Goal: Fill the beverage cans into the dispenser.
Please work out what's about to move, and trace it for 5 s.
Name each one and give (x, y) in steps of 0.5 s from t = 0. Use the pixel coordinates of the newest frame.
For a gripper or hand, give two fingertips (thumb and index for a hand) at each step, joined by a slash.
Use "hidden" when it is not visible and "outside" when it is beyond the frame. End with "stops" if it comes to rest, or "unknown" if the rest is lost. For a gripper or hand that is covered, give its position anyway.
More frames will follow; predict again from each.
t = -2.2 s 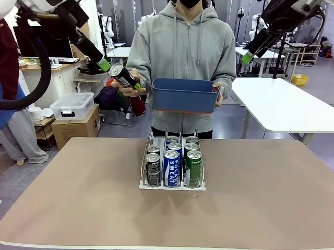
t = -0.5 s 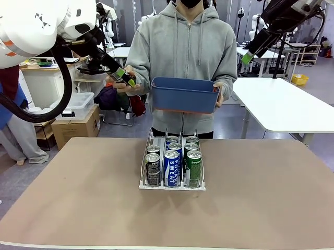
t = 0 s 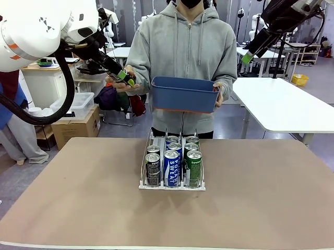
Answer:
blue plastic basket: (185, 94) (185, 94) (186, 94) (186, 95) (186, 94) (187, 94) (186, 93) (186, 92) (183, 91) (177, 91) (177, 91)
hand on the left: (132, 73)/(107, 80) (133, 73)/(108, 79) (133, 73)/(108, 79) (133, 73)/(108, 79) (132, 73)/(108, 80) (132, 74)/(108, 81) (133, 73)/(112, 88) (134, 71)/(116, 95) (137, 72)/(124, 99) (140, 78)/(139, 99) (147, 78)/(147, 97)
hand on the right: (213, 85)/(217, 101) (214, 84)/(218, 100) (214, 84)/(218, 100) (215, 85)/(218, 101) (214, 85)/(218, 101) (215, 84)/(219, 100) (215, 83)/(218, 99) (215, 82)/(218, 98) (212, 81)/(215, 97) (206, 80)/(210, 95) (206, 80)/(210, 96)
robot's left gripper: (123, 76)/(110, 67) (124, 76)/(111, 67) (122, 75)/(118, 72) (120, 72)/(120, 71) (123, 75)/(115, 69) stops

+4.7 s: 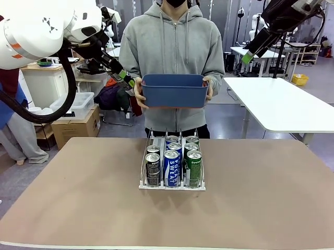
black soda can with lime patch: (121, 77) (121, 78) (123, 85) (131, 105) (139, 122) (143, 125) (148, 139) (150, 157) (147, 165) (146, 169) (146, 171)
blue plastic basket: (174, 91) (179, 91) (184, 90) (187, 90) (189, 92) stops
hand on the left: (141, 81)/(145, 99) (149, 77)/(148, 97) (154, 77)/(152, 95) (157, 77)/(155, 96) (159, 78)/(157, 97) stops
hand on the right: (203, 79)/(208, 95) (208, 80)/(212, 96) (213, 79)/(216, 95) (215, 80)/(218, 96) (217, 82)/(220, 97) stops
robot's left gripper: (124, 76)/(115, 70) (125, 77)/(116, 71) (125, 82)/(116, 75) (138, 107)/(129, 98) (147, 128)/(139, 117) (146, 124)/(138, 113) (156, 143)/(147, 129) (155, 165)/(149, 150) (150, 171)/(145, 156) (151, 173)/(146, 158) (148, 176)/(145, 162)

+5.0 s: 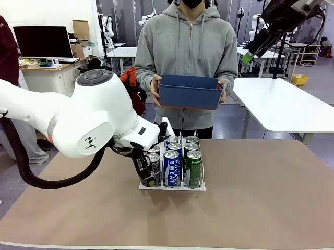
black soda can with lime patch: (146, 171) (147, 169) (147, 171) (148, 171) (149, 163) (150, 163) (151, 166) (152, 169) stops
black soda can: (153, 170) (153, 170) (153, 170) (154, 167) (156, 161) (156, 160) (156, 160) stops
black soda can: (153, 161) (153, 161) (153, 161) (154, 159) (155, 153) stops
robot's left gripper: (148, 176)/(145, 162) (148, 172)/(144, 159) (149, 174)/(145, 161) (151, 174)/(147, 162) (150, 164)/(146, 153) (157, 165)/(153, 154) (155, 169)/(151, 158) (155, 169)/(148, 153) (153, 157)/(146, 140) (153, 153)/(145, 134) (152, 154)/(144, 136)

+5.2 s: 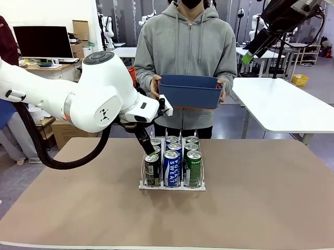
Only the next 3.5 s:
robot's left gripper: (152, 153)/(144, 135) (140, 131)/(135, 114) (119, 98)/(115, 81) (114, 73)/(107, 59) (113, 64)/(104, 51) stops

